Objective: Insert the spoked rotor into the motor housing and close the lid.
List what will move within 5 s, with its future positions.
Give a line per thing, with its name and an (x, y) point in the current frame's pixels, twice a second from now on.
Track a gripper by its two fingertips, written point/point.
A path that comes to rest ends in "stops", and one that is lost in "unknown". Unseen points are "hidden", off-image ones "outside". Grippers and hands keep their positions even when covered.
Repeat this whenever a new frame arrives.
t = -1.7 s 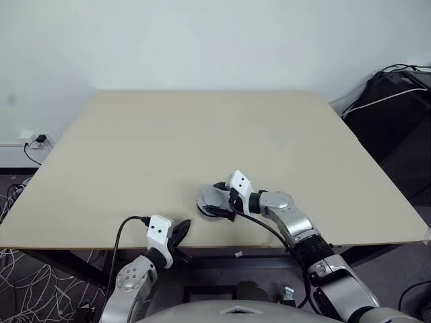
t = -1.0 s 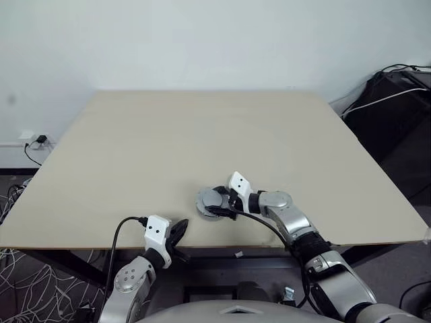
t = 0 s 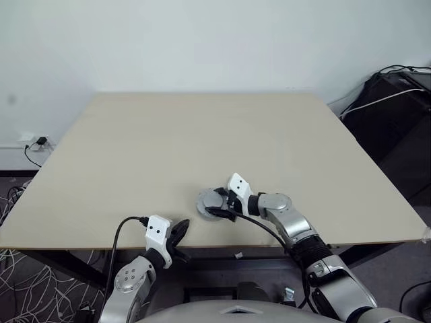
left gripper: (189, 219)/(190, 259) (189, 219)/(190, 259) (189, 219)/(190, 259) (187, 188)/(190, 221) (193, 186)/(190, 207) (198, 191)/(193, 209) (200, 194)/(195, 212) (203, 197)/(197, 214) stops
right gripper: (205, 209)/(213, 190) (204, 208)/(212, 189) (205, 208)/(213, 189) (204, 208)/(212, 189) (203, 207)/(211, 189) (203, 208)/(212, 189) (202, 208)/(212, 190) (201, 210)/(213, 188) (211, 207)/(225, 194) (221, 203)/(236, 199) (218, 205)/(231, 208)

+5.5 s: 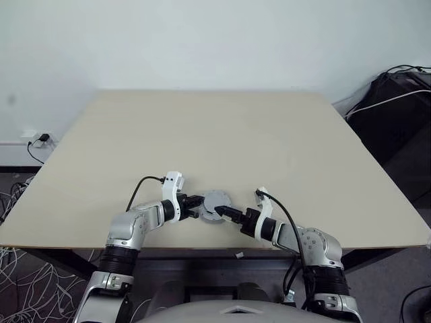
gray round lid: (215, 204) (213, 205) (208, 201) (205, 201) (206, 202) (205, 204) (204, 204) (204, 202) (206, 191) (201, 186) (194, 191)
gray motor housing: (215, 208) (213, 209) (208, 205) (205, 205) (206, 206) (205, 207) (204, 208) (204, 206) (206, 195) (201, 189) (194, 195)
left gripper: (205, 198)/(199, 215) (203, 197)/(197, 215) (198, 196)/(193, 213) (196, 194)/(192, 212) (196, 194)/(193, 212) (196, 194)/(193, 212) (197, 195)/(194, 213) (202, 197)/(196, 213) (192, 202)/(191, 209) (185, 196)/(185, 206) (185, 193)/(188, 209)
right gripper: (214, 208)/(222, 215) (211, 207)/(219, 216) (208, 197)/(216, 209) (207, 198)/(215, 208) (207, 201)/(215, 211) (210, 208)/(217, 216) (208, 208)/(216, 217) (208, 206)/(216, 215) (213, 195)/(219, 205) (208, 190)/(215, 200) (203, 195)/(209, 206)

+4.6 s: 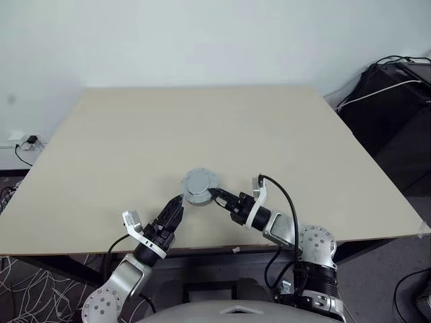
gray round lid: (200, 184) (193, 192) (192, 195) (191, 197) (189, 200) (162, 187) (136, 173) (141, 172) (146, 171) stops
gray motor housing: (200, 188) (193, 196) (192, 198) (191, 201) (189, 203) (162, 190) (136, 176) (141, 175) (146, 174) stops
left gripper: (183, 194)/(184, 205) (186, 192)/(189, 210) (186, 192)/(188, 209) (186, 193)/(187, 210) (187, 194)/(185, 210) (159, 181)/(159, 194) (133, 167)/(134, 179) (140, 164)/(140, 176) (146, 160)/(146, 174) (146, 162)/(145, 175) (142, 179)/(133, 188)
right gripper: (207, 189)/(214, 199) (201, 196)/(208, 207) (201, 198)/(208, 208) (200, 198)/(207, 209) (199, 199)/(207, 210) (209, 199)/(225, 197) (222, 201)/(243, 185) (221, 204)/(242, 188) (221, 207)/(242, 191) (220, 209)/(240, 192) (217, 206)/(238, 189)

